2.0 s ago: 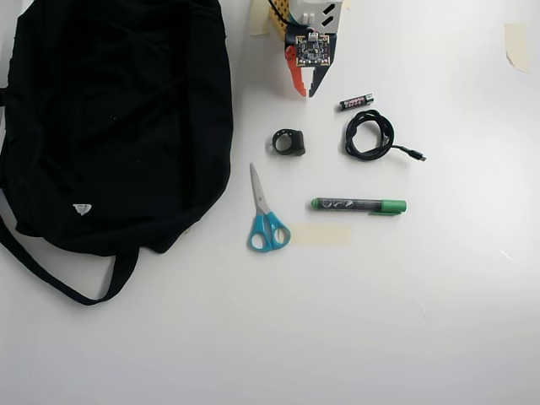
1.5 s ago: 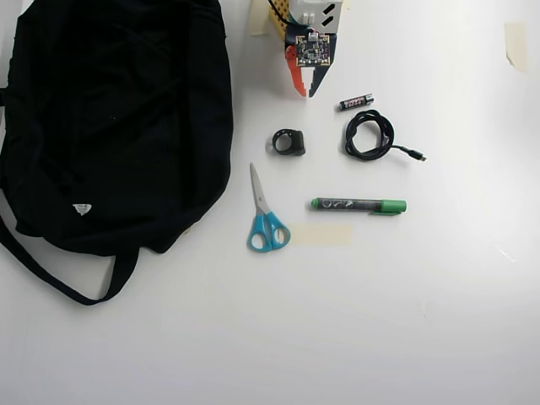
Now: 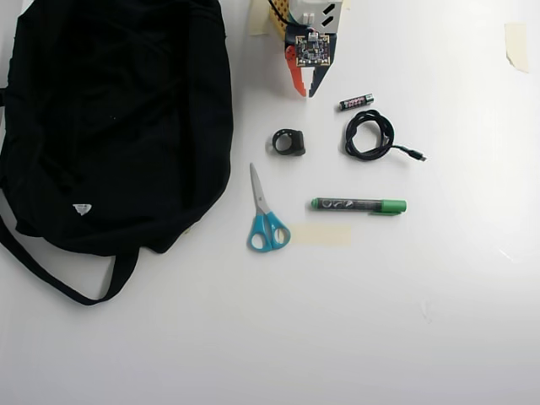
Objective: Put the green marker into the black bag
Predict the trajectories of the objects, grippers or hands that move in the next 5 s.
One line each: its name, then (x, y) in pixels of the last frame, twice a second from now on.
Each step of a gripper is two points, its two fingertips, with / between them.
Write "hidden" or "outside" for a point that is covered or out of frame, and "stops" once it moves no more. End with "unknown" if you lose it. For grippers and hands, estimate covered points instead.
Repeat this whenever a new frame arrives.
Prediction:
gripper: (309, 97)/(309, 97) (309, 97)/(309, 97) (309, 97)/(309, 97) (309, 98)/(309, 98) (316, 120)/(316, 120) (343, 119)/(342, 119) (365, 160)/(365, 160) (375, 217)/(375, 217) (363, 238)/(363, 238) (347, 242)/(347, 242) (333, 176)/(333, 176)

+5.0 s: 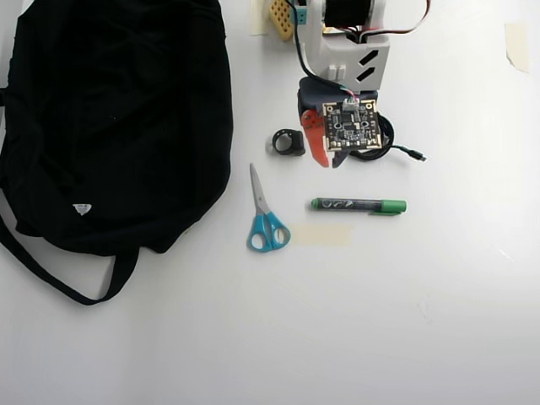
gripper: (333, 176)/(333, 176) (336, 155)/(335, 155) (342, 155)/(342, 155) (349, 153)/(349, 153) (338, 154)/(338, 154) (346, 175)/(346, 175) (377, 185)/(377, 185) (375, 180)/(375, 180) (358, 188)/(358, 188) (361, 193)/(363, 205) (376, 195)/(378, 210)

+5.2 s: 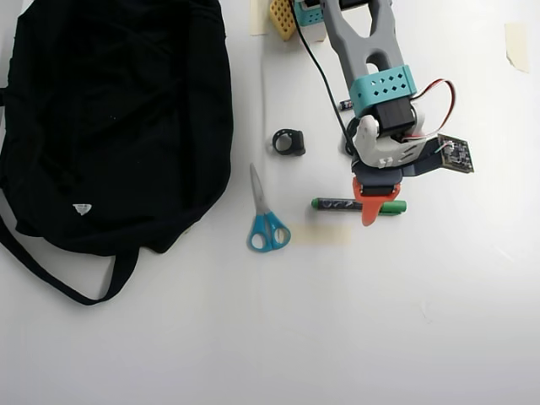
gripper: (370, 204)/(372, 223) (359, 195)/(359, 215) (360, 191)/(361, 211) (358, 195)/(358, 215) (354, 196)/(354, 217) (346, 197)/(346, 218) (346, 202)/(346, 222) (347, 201)/(347, 222) stops

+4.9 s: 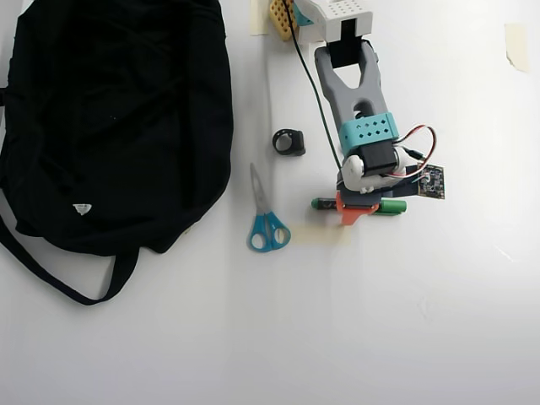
green marker: (359, 205) (358, 201) (358, 198) (360, 194) (372, 205) (373, 203) (365, 192) (324, 173) (275, 151) (214, 125) (146, 61)
gripper: (350, 201)/(350, 221) (350, 200)/(350, 207) (350, 200)/(350, 206) (351, 196)/(351, 202) (364, 203)/(363, 208) (379, 204)/(375, 208) (375, 193)/(371, 198) (339, 160)/(334, 164) (298, 155)/(292, 158) (227, 131)/(221, 131) (170, 86)/(164, 84)

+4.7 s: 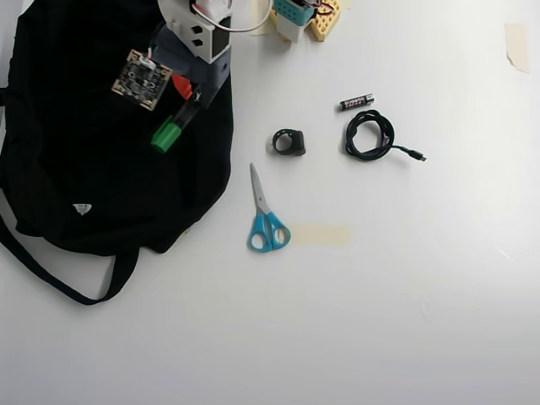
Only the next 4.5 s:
green marker: (192, 110) (116, 29) (133, 95) stops
gripper: (201, 115)/(194, 115) (123, 43)/(118, 39) (119, 60)/(100, 43) (258, 138)/(258, 138) (295, 110)/(294, 110) (306, 116)/(306, 116) (309, 107)/(309, 107) (307, 108)/(307, 108) (314, 99)/(314, 99) (315, 99)/(314, 99)

